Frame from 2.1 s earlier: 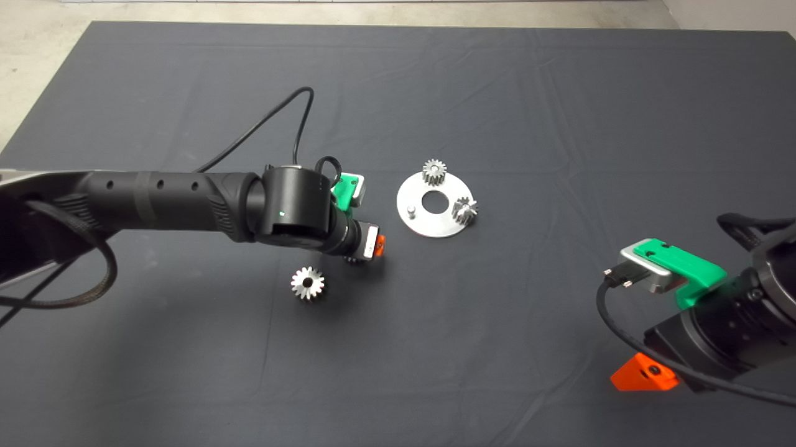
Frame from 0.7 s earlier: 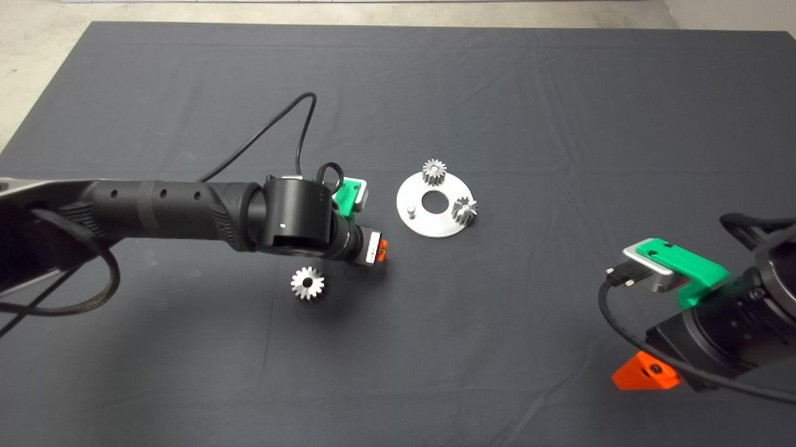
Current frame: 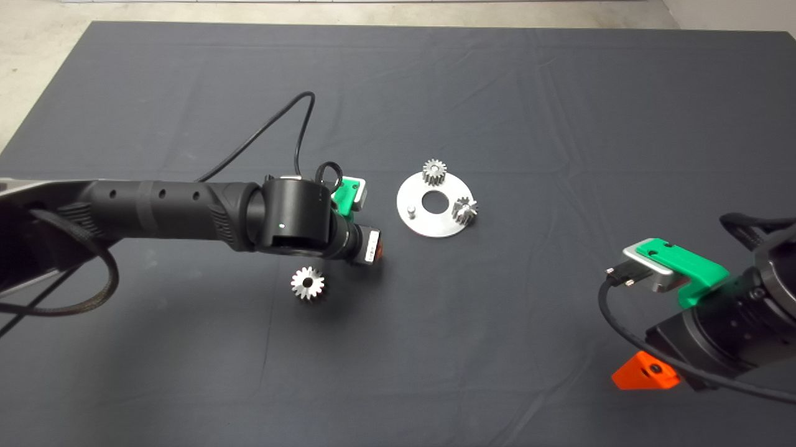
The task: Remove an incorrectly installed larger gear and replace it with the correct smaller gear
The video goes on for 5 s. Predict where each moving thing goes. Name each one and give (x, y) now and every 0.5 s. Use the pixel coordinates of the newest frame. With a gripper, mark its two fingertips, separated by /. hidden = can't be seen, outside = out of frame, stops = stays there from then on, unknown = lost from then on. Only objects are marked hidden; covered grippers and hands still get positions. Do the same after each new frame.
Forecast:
left gripper: (338, 247)/(378, 253) (339, 251)/(379, 258) (337, 252)/(377, 259) (335, 250)/(375, 257) (334, 247)/(373, 255) (334, 248)/(374, 256) (341, 250)/(368, 256) (343, 250)/(366, 255) (345, 248)/(367, 253) (358, 230)/(380, 235) (363, 197)/(387, 201)

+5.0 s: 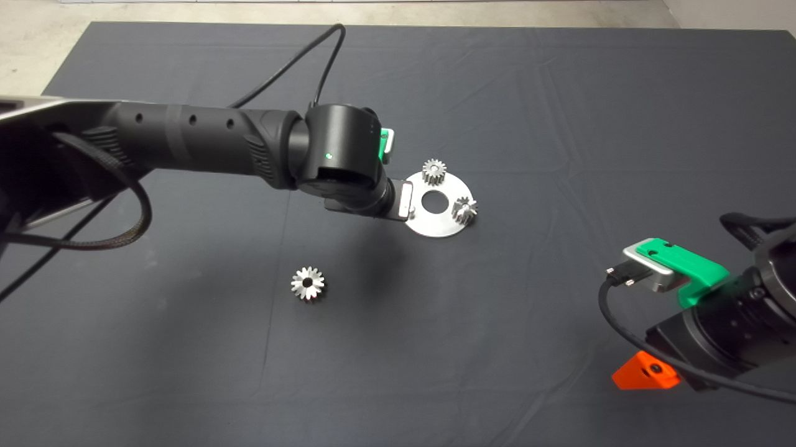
left gripper: (363, 197)/(387, 201) (390, 201)/(414, 202) (392, 200)/(416, 201) (393, 199)/(417, 200) (396, 199)/(420, 200) (401, 200)/(425, 200) stops

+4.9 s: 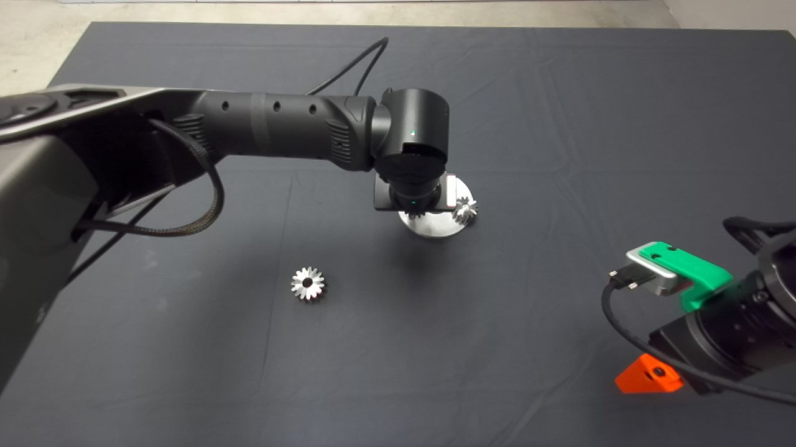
right gripper: (616, 381)/(623, 392) (616, 381)/(623, 392) (616, 381)/(623, 392) (616, 381)/(624, 392) (622, 377)/(629, 389) (638, 369)/(647, 380) (649, 365)/(657, 376) stops

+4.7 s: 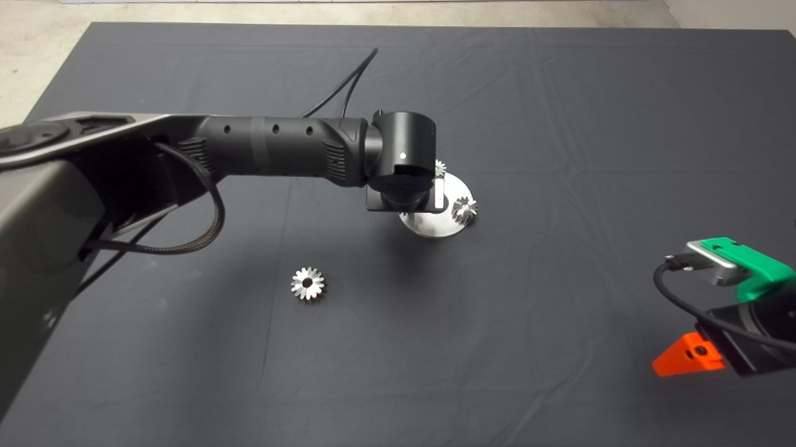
left gripper: (397, 201)/(420, 202) (399, 202)/(423, 203) (400, 202)/(424, 204) (400, 202)/(424, 204) (400, 202)/(424, 204) (400, 205)/(424, 206) (400, 206)/(424, 207) (400, 206)/(424, 207) (398, 206)/(426, 208) (377, 194)/(416, 197) (341, 169)/(384, 171)

